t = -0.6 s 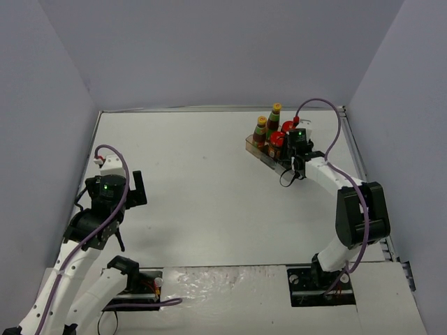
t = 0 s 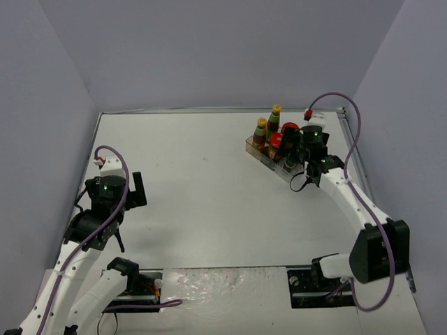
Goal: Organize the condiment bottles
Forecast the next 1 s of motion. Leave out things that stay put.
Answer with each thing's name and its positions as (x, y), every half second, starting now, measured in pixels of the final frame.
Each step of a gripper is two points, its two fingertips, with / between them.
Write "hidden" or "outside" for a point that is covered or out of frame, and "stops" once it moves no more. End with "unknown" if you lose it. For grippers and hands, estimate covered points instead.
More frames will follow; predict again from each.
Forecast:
robot's right gripper: (282, 145)/(306, 150) (318, 153)/(348, 157) (324, 180)/(353, 185)

